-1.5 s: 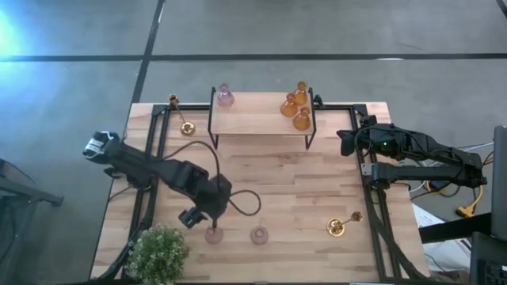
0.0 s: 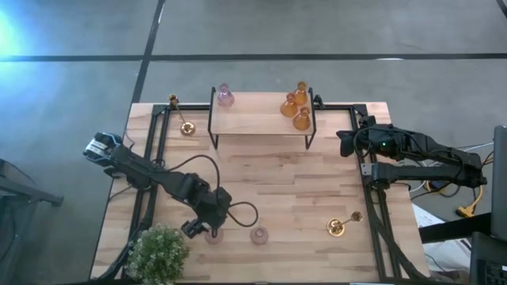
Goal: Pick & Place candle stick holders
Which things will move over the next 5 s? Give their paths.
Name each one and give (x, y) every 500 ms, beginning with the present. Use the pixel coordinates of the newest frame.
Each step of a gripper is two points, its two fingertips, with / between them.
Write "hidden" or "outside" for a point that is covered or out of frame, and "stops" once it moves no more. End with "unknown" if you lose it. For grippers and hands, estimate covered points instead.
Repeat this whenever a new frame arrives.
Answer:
pink glass vase: (214, 235) (215, 234) (216, 234) (225, 203) (236, 165) (247, 127) (244, 121) (240, 115) (237, 109) stops
robot's left gripper: (223, 220)/(211, 232) (222, 221)/(211, 233) (219, 227)/(217, 229) (225, 219)/(224, 220) (242, 157)/(242, 158) (241, 117)/(241, 118) (239, 108)/(240, 109) (232, 101)/(233, 101) stops

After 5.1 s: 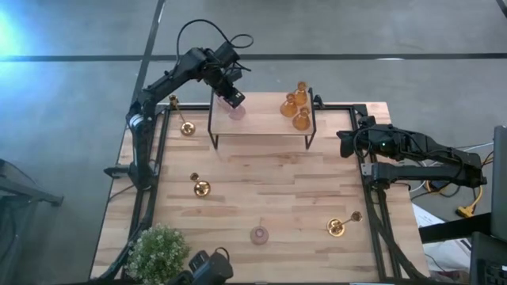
robot's left gripper: (232, 98)/(234, 100) (231, 97)/(233, 99) (231, 96)/(233, 98) (229, 88)/(234, 93) (225, 93)/(228, 98) (231, 140)/(232, 143) (243, 174)/(243, 177) (242, 170)/(242, 173) (222, 167)/(222, 170) (220, 163)/(220, 166) (219, 162)/(219, 165)
robot's right gripper: (337, 134)/(338, 133) (337, 134)/(338, 133) (336, 134)/(338, 133) (336, 134)/(338, 134) (336, 135)/(337, 134) (330, 138)/(331, 137) (321, 154)/(322, 153) (299, 176)/(298, 174) (272, 212)/(271, 209) (264, 228)/(265, 225) (262, 229)/(265, 222)

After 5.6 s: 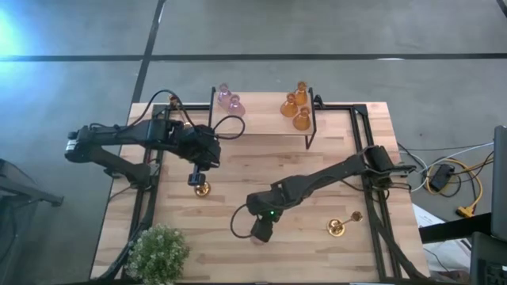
pink glass vase: (259, 235) (260, 235) (261, 234) (265, 221) (258, 188) (248, 162) (245, 157) (245, 157) (245, 157) (240, 151) (234, 133)
robot's left gripper: (218, 161)/(217, 164) (217, 161)/(217, 164) (217, 161)/(216, 164) (217, 160)/(216, 163) (226, 157)/(226, 160) (239, 151)/(238, 162) (248, 151)/(248, 166) (252, 151)/(252, 165) (252, 152)/(252, 159) (248, 147)/(248, 154) (239, 124)/(241, 132)
robot's right gripper: (259, 230)/(262, 224) (261, 230)/(264, 225) (263, 228)/(265, 225) (265, 224)/(265, 224) (262, 190)/(262, 190) (256, 157)/(257, 157) (253, 154)/(253, 154) (251, 153)/(251, 153) (251, 154)/(251, 154) (255, 154)/(258, 152) (290, 150)/(295, 147)

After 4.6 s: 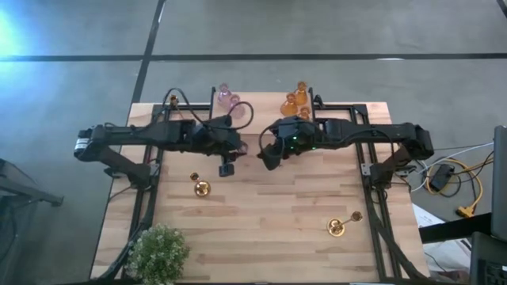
pink glass vase: (239, 150) (233, 129) (232, 105) (230, 108) (223, 119) stops
robot's left gripper: (245, 143)/(246, 151) (238, 119)/(240, 126) (228, 90)/(233, 95) (230, 99)/(234, 104) (225, 106)/(229, 111) (225, 109)/(229, 113) (228, 107)/(231, 111) (226, 107)/(231, 112) (227, 108)/(232, 114) (226, 107)/(232, 114) (221, 101)/(231, 111)
robot's right gripper: (259, 154)/(263, 152) (296, 147)/(301, 144) (323, 138)/(328, 136) (330, 138)/(334, 134) stops

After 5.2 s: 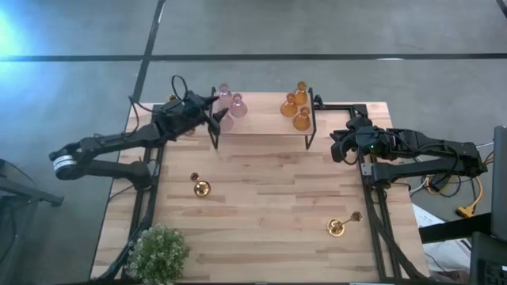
tall gold candlestick holder: (181, 116) (181, 116) (181, 116) (181, 116) (181, 116) (181, 116) (181, 116) (181, 116) (181, 114) (176, 98) (173, 59)
robot's left gripper: (218, 95)/(228, 105) (196, 73)/(207, 85) (160, 93)/(172, 100) (163, 114)/(174, 120) (175, 116)/(187, 120) (171, 113)/(184, 115) (170, 106)/(183, 107) (172, 103)/(184, 104) (181, 103)/(182, 103) (174, 88)/(175, 88) (159, 42)/(160, 42)

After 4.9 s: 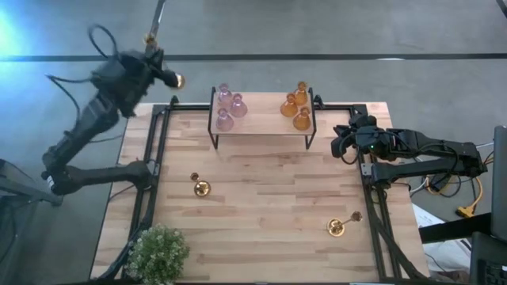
tall gold candlestick holder: (165, 63) (208, 45) (249, 51) (258, 61) (255, 73) (253, 76) stops
robot's left gripper: (157, 50)/(158, 50) (203, 31)/(203, 32) (252, 40)/(252, 40) (261, 49)/(261, 50) (257, 60)/(257, 61) (255, 66)/(255, 66) (254, 66)/(255, 66) (255, 68)/(255, 69) (254, 70)/(255, 73) (248, 66)/(251, 73) (223, 64)/(227, 72)

